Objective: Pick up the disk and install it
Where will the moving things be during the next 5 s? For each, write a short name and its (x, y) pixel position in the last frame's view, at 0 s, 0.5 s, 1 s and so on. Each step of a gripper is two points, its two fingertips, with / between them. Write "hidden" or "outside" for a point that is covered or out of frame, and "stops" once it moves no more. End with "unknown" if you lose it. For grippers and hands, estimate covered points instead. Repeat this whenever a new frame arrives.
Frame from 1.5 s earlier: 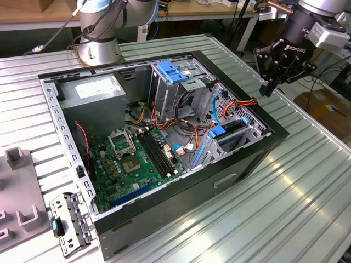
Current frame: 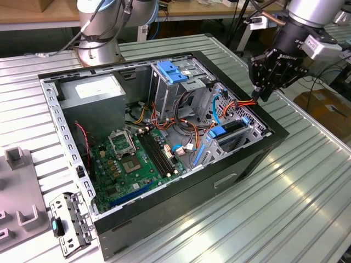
gripper: (255, 97)/(263, 98) (253, 99)/(261, 100) (254, 100)/(259, 100) (256, 99)/(258, 99) (256, 98)/(259, 98) (256, 98)/(258, 99) (255, 98)/(258, 99) (255, 98)/(258, 99) (255, 98)/(258, 99) (254, 99)/(257, 99) (252, 100)/(254, 100)

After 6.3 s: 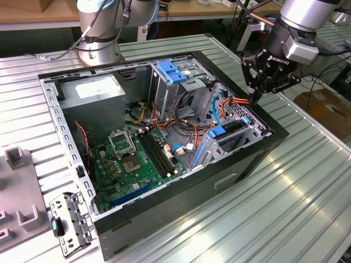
gripper: (251, 100)/(254, 100) (251, 100)/(254, 100) (251, 99)/(253, 101) (251, 99)/(253, 101) (251, 99)/(253, 101) (250, 99)/(253, 101) (250, 99)/(253, 101) (248, 100)/(250, 102) (245, 101)/(248, 103) stops

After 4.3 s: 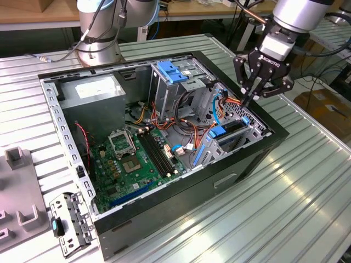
gripper: (244, 102)/(247, 103) (244, 102)/(246, 103) (243, 102)/(246, 103) (243, 102)/(245, 103) (243, 102)/(245, 103) (243, 102)/(245, 103) (242, 102)/(244, 104) (240, 103)/(242, 105) (240, 103)/(241, 105) (238, 104)/(239, 106) (236, 107)/(238, 109)

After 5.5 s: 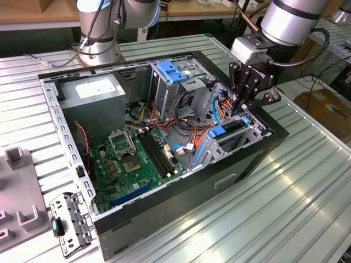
gripper: (236, 109)/(238, 111) (236, 110)/(238, 112) (238, 112)/(239, 114) (238, 114)/(240, 116) (238, 115)/(240, 117) (238, 115)/(240, 117) (238, 116)/(240, 118) (237, 116)/(239, 118) (237, 117)/(239, 119) stops

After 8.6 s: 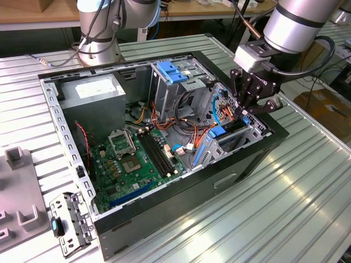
gripper: (238, 116)/(239, 117) (237, 117)/(237, 117) (236, 117)/(236, 118) (237, 115)/(237, 116) (241, 109)/(241, 110) (243, 104)/(244, 104) (241, 101)/(241, 101) (234, 94)/(234, 94) (227, 87)/(227, 87) (224, 87)/(224, 87) (222, 89)/(225, 91)

